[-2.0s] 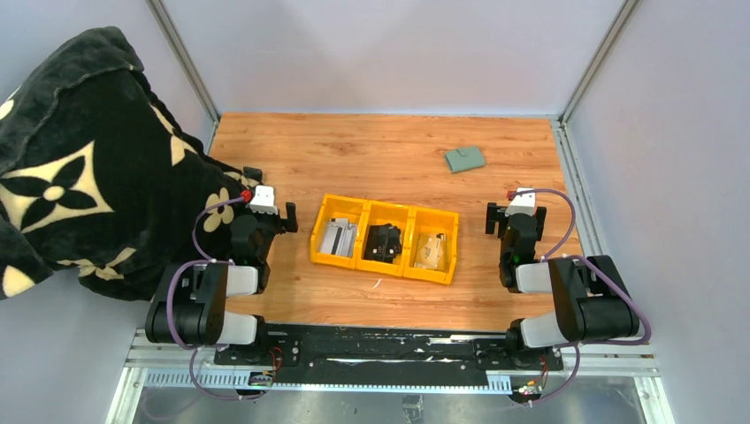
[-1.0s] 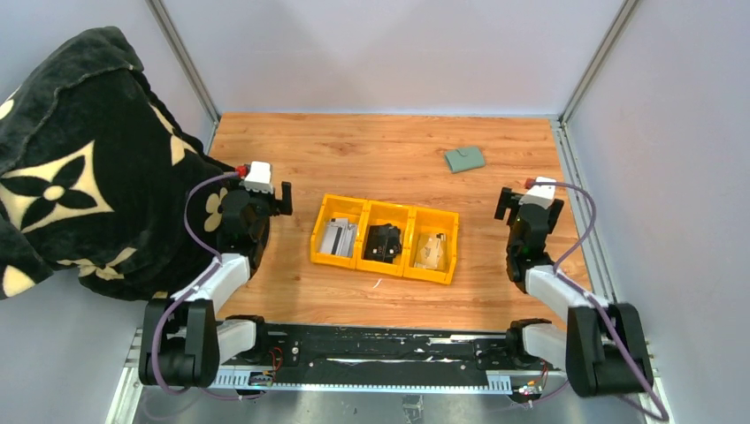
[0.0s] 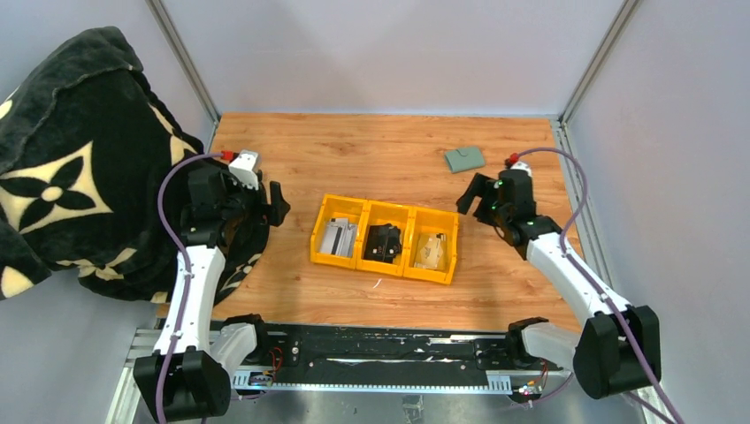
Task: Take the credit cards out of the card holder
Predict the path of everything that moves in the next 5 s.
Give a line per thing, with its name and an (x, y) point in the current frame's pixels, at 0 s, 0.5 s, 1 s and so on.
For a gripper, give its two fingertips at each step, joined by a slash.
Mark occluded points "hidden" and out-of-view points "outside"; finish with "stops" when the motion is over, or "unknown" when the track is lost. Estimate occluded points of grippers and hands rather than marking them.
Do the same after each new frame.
green card holder: (464, 158) (464, 158) (464, 158) (464, 158) (464, 158) (464, 158) (464, 158) (464, 158) (467, 164) (490, 202) (492, 251)
yellow three-compartment bin: (384, 239) (384, 239) (383, 235) (379, 222) (382, 205) (386, 198) stops
robot's left gripper: (258, 198)/(289, 205) (283, 217)/(310, 235) (280, 218)/(307, 237) (280, 221)/(307, 240) (284, 217)/(311, 235) (288, 214)/(314, 233) (289, 207)/(315, 227) (293, 210)/(319, 229) (293, 203)/(319, 223) (289, 199)/(316, 220) (281, 212)/(308, 235)
robot's right gripper: (460, 201)/(487, 211) (448, 229)/(460, 230) (449, 220)/(453, 220) (441, 201)/(445, 201) (440, 186)/(444, 186) (444, 168)/(466, 175) (461, 136)/(483, 147) (455, 138)/(476, 148) (455, 151)/(475, 158) (492, 188)/(501, 192) (493, 239)/(501, 244)

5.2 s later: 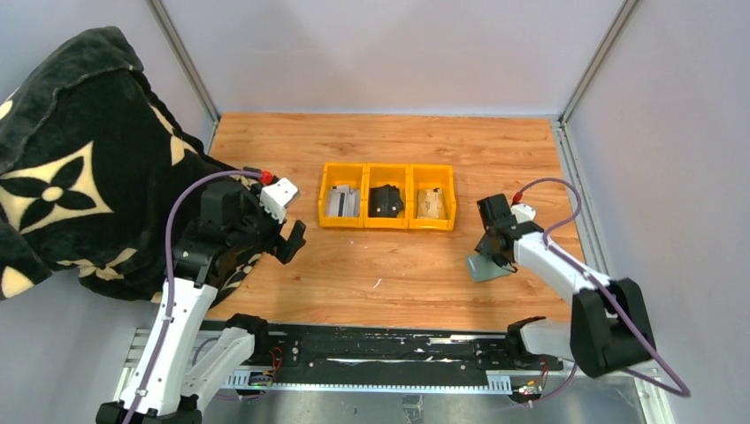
green card holder: (488, 267) (438, 273) (369, 233) (313, 210) (307, 210) (322, 210) (322, 213) (320, 215) (317, 215) (314, 215) (311, 218)
robot's left gripper: (278, 215)/(305, 240) (278, 217)/(305, 244) (296, 221)/(320, 242) (299, 218)/(324, 227) (307, 216)/(310, 217) (311, 224)/(313, 225) (316, 231)/(317, 233) (316, 232)/(317, 233) (313, 231)/(314, 232) (305, 228)/(307, 230) (300, 235)/(302, 237)
robot's right gripper: (484, 251)/(492, 256) (437, 259)/(445, 262) (351, 204)/(359, 207) (313, 192)/(321, 195) (307, 192)/(313, 195) (328, 213)/(348, 211) (321, 235)/(336, 225) (318, 226)/(334, 217) (319, 220)/(323, 218) (316, 220)/(316, 220) (308, 211)/(308, 211)

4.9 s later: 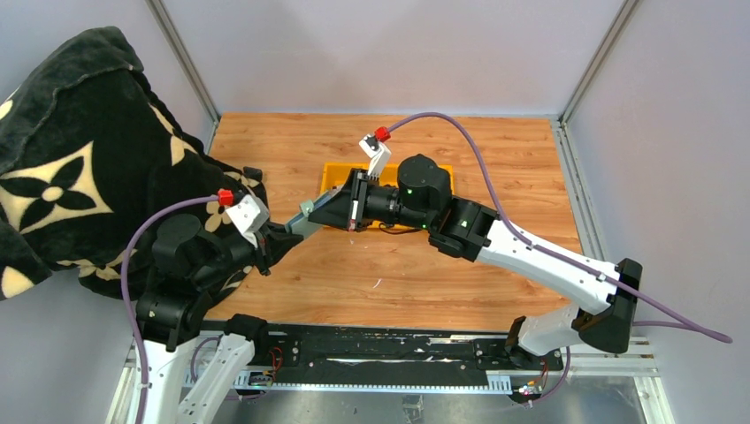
green card holder: (312, 216) (311, 225) (329, 239) (332, 243) (327, 248) (328, 251) (332, 252) (327, 264) (325, 251) (325, 245) (324, 245)
robot's left gripper: (301, 231)/(303, 233) (300, 238)/(301, 240) (315, 250)/(316, 252) (316, 257)/(317, 259) (315, 260)/(315, 262) (315, 260)/(315, 263) (310, 248)/(317, 278) (308, 248)/(316, 270) (311, 249)/(311, 249) stops
robot's right gripper: (309, 217)/(309, 217) (324, 221)/(333, 211) (362, 249)/(371, 212) (339, 255)/(342, 216) (327, 246)/(327, 223) (318, 237)/(318, 233) (313, 222)/(313, 222) (306, 236)/(306, 236) (319, 256)/(321, 225) (365, 286)/(366, 250) (353, 277)/(354, 260)

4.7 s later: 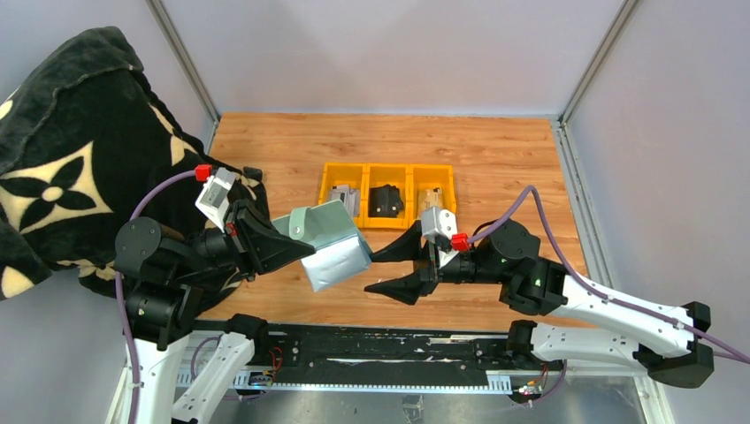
green card holder: (325, 244) (324, 247) (323, 250) (322, 253) (324, 255) (325, 256) (325, 255) (325, 253) (322, 252) (325, 255) (317, 257)
robot's left gripper: (315, 244)/(315, 244) (314, 247)/(314, 247) (314, 250)/(314, 250) (313, 255)/(313, 255) (314, 252)/(314, 252) (313, 256)/(313, 256) (313, 256)/(313, 256) (313, 251)/(313, 251) (313, 251)/(313, 251) (314, 244)/(312, 257) (288, 220)/(298, 247)
robot's right gripper: (364, 286)/(364, 259) (347, 268)/(349, 254) (335, 253)/(338, 235) (330, 265)/(330, 246) (363, 283)/(364, 244) (358, 272)/(363, 229) (359, 279)/(357, 264) (360, 290)/(356, 270) (348, 271)/(348, 259) (337, 260)/(337, 256) (334, 264)/(335, 260)

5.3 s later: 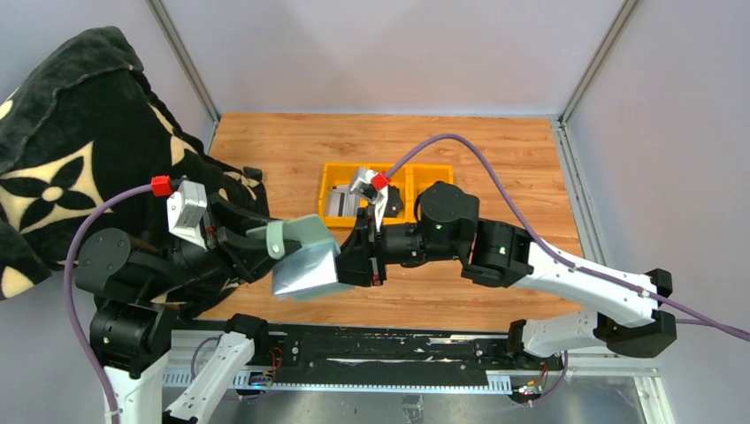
green card holder: (304, 258) (308, 258) (304, 251) (306, 246) (309, 245) (311, 243) (311, 244) (310, 244) (311, 246) (308, 251) (310, 273)
robot's left gripper: (293, 220)/(301, 238) (298, 223)/(298, 223) (299, 219)/(300, 219) (304, 219)/(304, 219) (309, 223)/(309, 223) (312, 228)/(312, 228) (314, 236)/(314, 236) (314, 243)/(314, 243) (315, 243)/(315, 243) (314, 247)/(314, 248) (315, 254)/(315, 254)
robot's right gripper: (319, 276)/(319, 273) (317, 280)/(319, 278) (325, 286)/(326, 283) (331, 274)/(332, 273) (330, 261)/(331, 260) (329, 244)/(331, 243) (312, 248)/(320, 236) (309, 254)/(319, 230) (309, 244)/(329, 214) (306, 246)/(325, 210) (316, 272)/(320, 229)

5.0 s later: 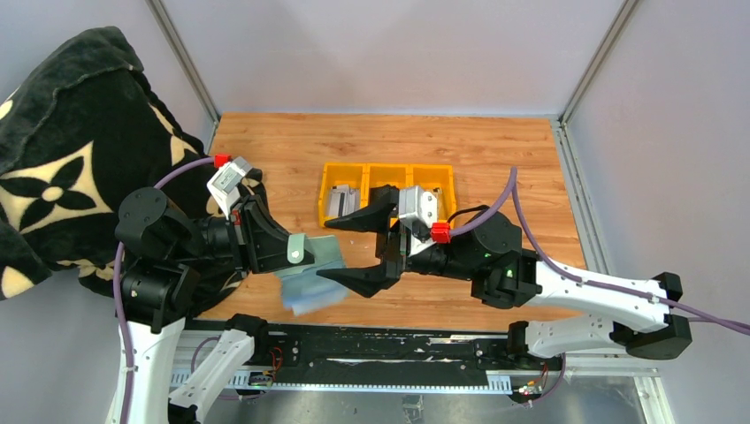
green card holder: (309, 273) (313, 274) (312, 266) (312, 257) (311, 257) (308, 264) (307, 270) (315, 263) (321, 257) (327, 256) (330, 262)
robot's left gripper: (315, 254)/(315, 254) (314, 255)/(314, 255) (312, 237)/(312, 237) (313, 231)/(313, 231) (313, 233)/(313, 233) (312, 238)/(312, 238) (307, 223)/(307, 259) (277, 236)/(295, 282) (286, 247)/(290, 258) (308, 243)/(308, 245) (310, 238)/(310, 239)
robot's right gripper: (316, 270)/(322, 225) (321, 312)/(315, 261) (343, 335)/(331, 291) (334, 303)/(332, 283) (326, 267)/(330, 250) (313, 241)/(321, 221) (316, 249)/(316, 249) (329, 237)/(329, 237) (320, 247)/(320, 247) (328, 282)/(331, 261) (331, 274)/(332, 267)

